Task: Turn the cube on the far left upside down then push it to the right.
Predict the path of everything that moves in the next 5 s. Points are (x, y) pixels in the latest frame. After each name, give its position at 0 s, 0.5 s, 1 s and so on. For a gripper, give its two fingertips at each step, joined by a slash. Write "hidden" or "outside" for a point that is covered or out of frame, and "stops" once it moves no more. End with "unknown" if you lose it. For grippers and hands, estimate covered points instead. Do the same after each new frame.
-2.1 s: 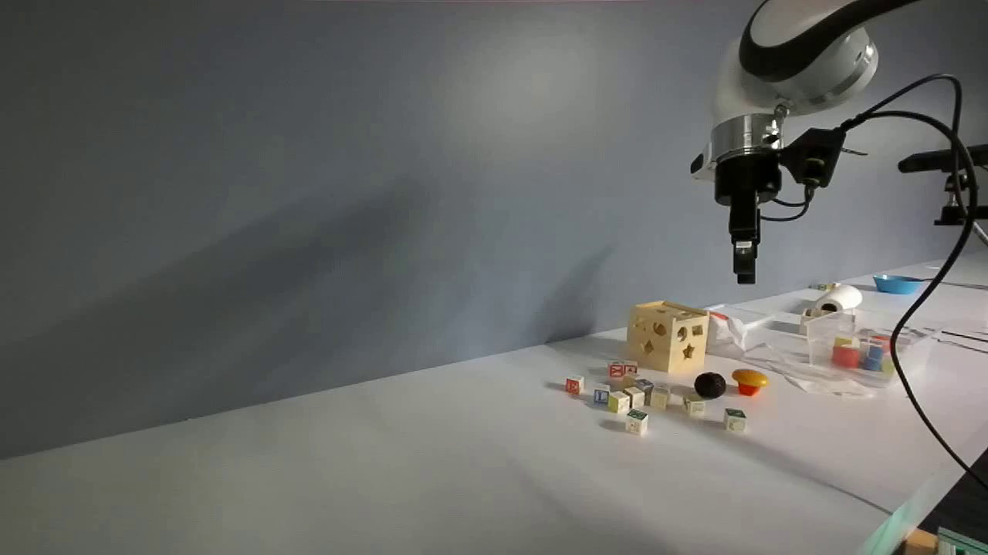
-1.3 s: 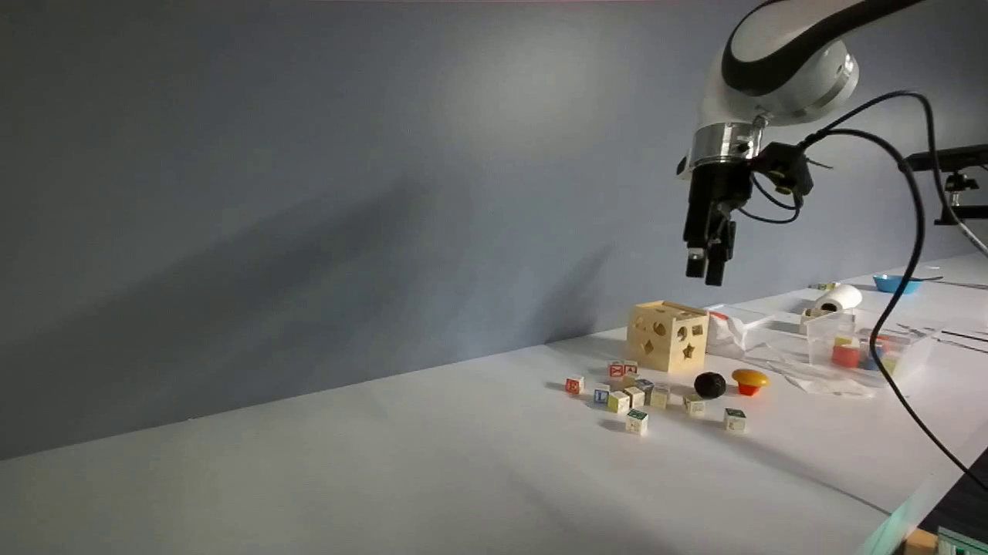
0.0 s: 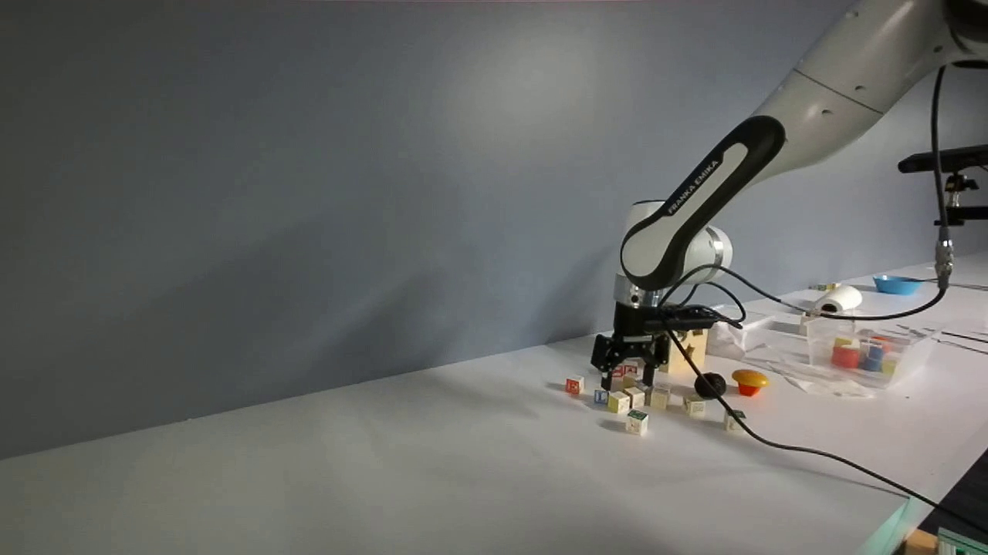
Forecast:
gripper: (646, 383)/(608, 388) (637, 378)/(601, 384) (625, 367)/(592, 381) (632, 377)/(601, 398) (629, 382)/(597, 403) (634, 376)/(604, 401) (622, 381)/(593, 408) (620, 384)/(591, 411) (626, 382)/(598, 410) (626, 388)/(602, 412) (622, 395)/(608, 409)

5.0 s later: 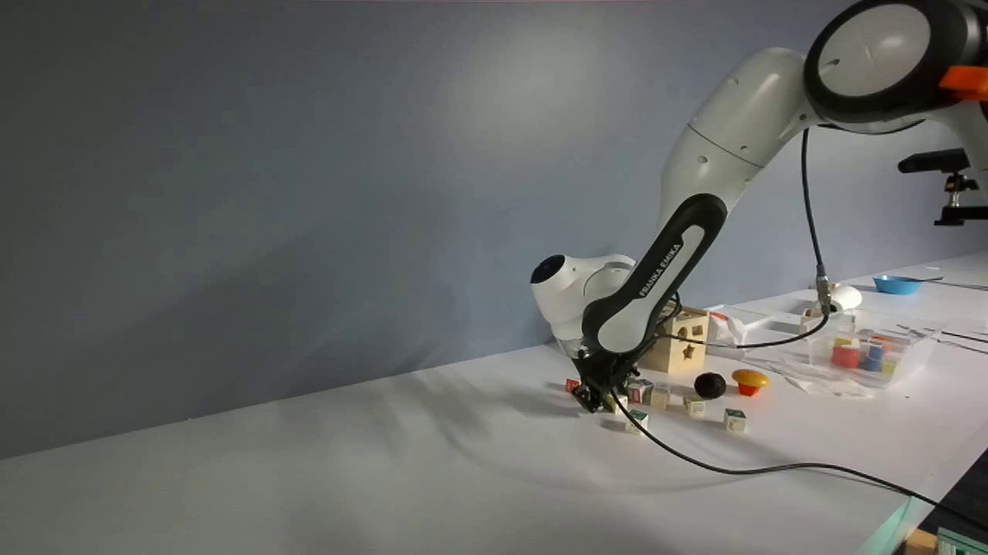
wooden cube with yellow markings: (614, 402) (600, 404) (585, 406) (560, 405) (538, 405) (537, 415) (537, 419) (537, 421) (538, 422) (546, 420) (548, 419)
gripper: (622, 395)/(608, 409) (612, 394)/(599, 405) (592, 398)/(577, 404) (568, 406)/(552, 405) (544, 408)/(530, 399) (544, 422)/(531, 413) (542, 423)/(528, 417) (541, 425)/(527, 420) (551, 426)/(527, 419) (577, 412)/(546, 414) (586, 387)/(556, 397)

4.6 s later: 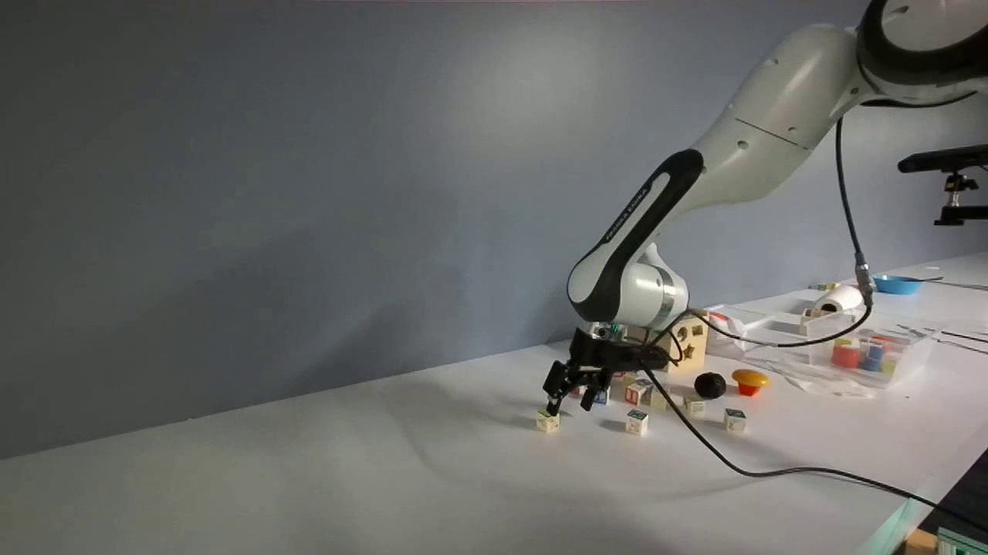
wooden cube with yellow markings: (548, 419) (548, 419) (548, 419) (548, 419) (548, 419) (549, 419) (555, 421) (572, 423) (584, 425) stops
gripper: (584, 408)/(552, 413) (578, 381)/(548, 391) (526, 371)/(512, 376) (525, 388)/(525, 388) (523, 402)/(523, 402) (528, 406)/(528, 406) (540, 409)/(539, 410) (555, 415)/(555, 416) (581, 415)/(581, 415) (569, 403)/(569, 403) (566, 409)/(565, 409)

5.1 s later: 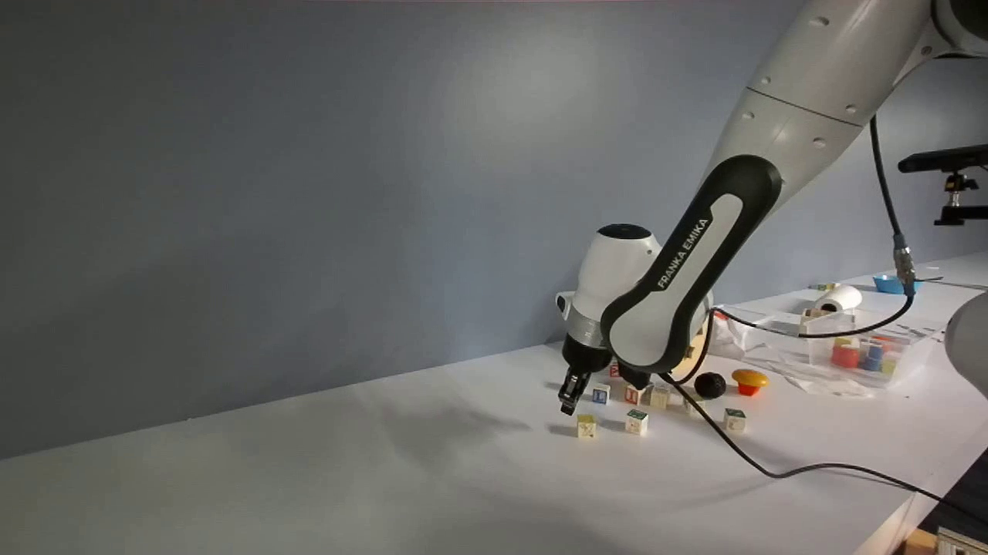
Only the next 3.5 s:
wooden cube with yellow markings: (587, 426) (587, 426) (602, 423) (619, 420) (636, 418) (650, 416) stops
wooden cube with green markings: (636, 421) (636, 421) (641, 421) (647, 421) (653, 421) (666, 424) stops
gripper: (566, 410)/(566, 410) (575, 419)/(575, 419) (579, 419)/(579, 419) (598, 413)/(598, 413) (622, 408)/(622, 409) (639, 407)/(639, 408) (642, 398)/(642, 398) (638, 375)/(628, 379)

